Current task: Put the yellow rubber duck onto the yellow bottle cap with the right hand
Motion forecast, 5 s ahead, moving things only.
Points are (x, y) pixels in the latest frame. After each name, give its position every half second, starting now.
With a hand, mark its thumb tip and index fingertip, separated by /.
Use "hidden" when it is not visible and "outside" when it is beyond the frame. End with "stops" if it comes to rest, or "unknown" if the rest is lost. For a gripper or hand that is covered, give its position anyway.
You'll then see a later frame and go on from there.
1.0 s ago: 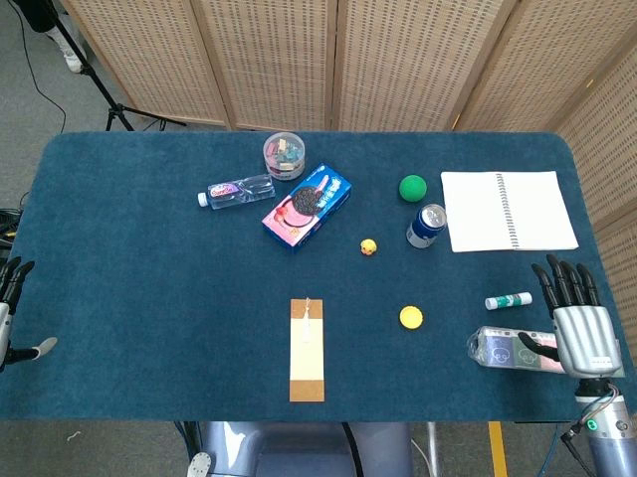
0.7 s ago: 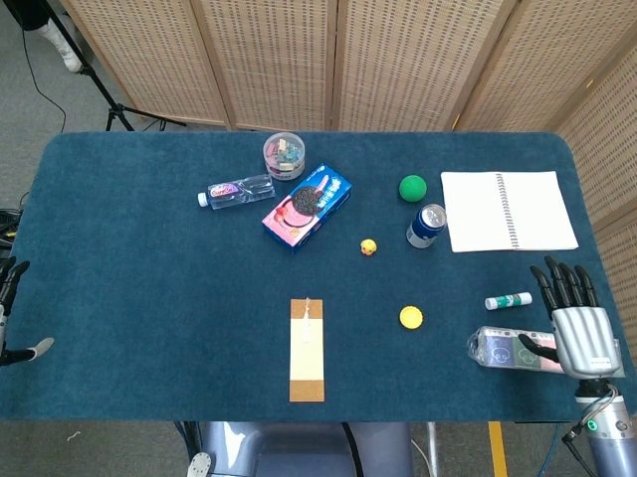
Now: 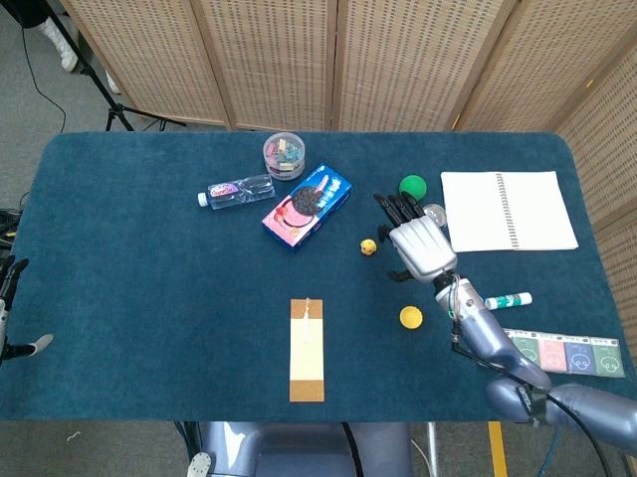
yellow rubber duck: (368, 246) (368, 246) (368, 246) (368, 246) (368, 246) (366, 245) (364, 243) (371, 252) (419, 282) (435, 304) (421, 318)
left robot hand: (52, 336)/(27, 260) (52, 334)/(28, 259) (54, 335)/(31, 260) (54, 334)/(32, 260) (55, 333)/(33, 259) (55, 331)/(33, 258) (56, 332)/(34, 258) (58, 334)/(38, 260) (62, 339)/(44, 264) (67, 342)/(51, 267) (68, 343)/(53, 269)
right robot hand: (389, 275)/(381, 241) (382, 260)/(374, 236) (367, 254)/(363, 234) (375, 254)/(369, 237) (374, 254)/(369, 237) (371, 253)/(367, 237) (366, 251)/(363, 235) (373, 260)/(370, 243) (423, 291)/(419, 273) (439, 313)/(433, 296) (424, 327)/(417, 309)

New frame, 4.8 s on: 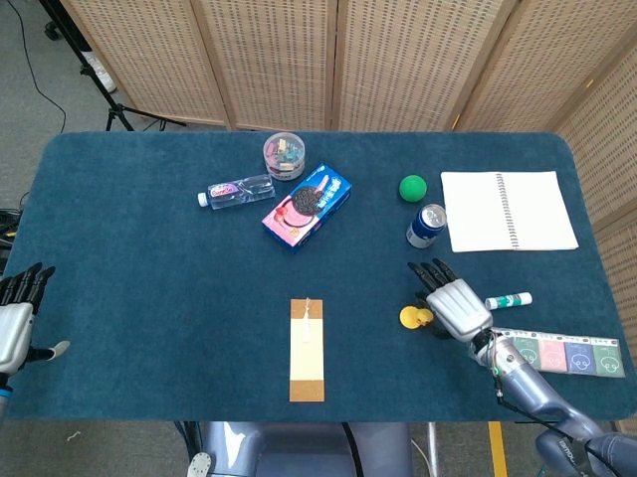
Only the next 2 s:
yellow rubber duck: (425, 317) (414, 319) stops
right robot hand: (428, 326)/(421, 308) (417, 328)/(410, 310) (415, 328)/(408, 311) (414, 328)/(406, 310) (414, 326)/(404, 307)

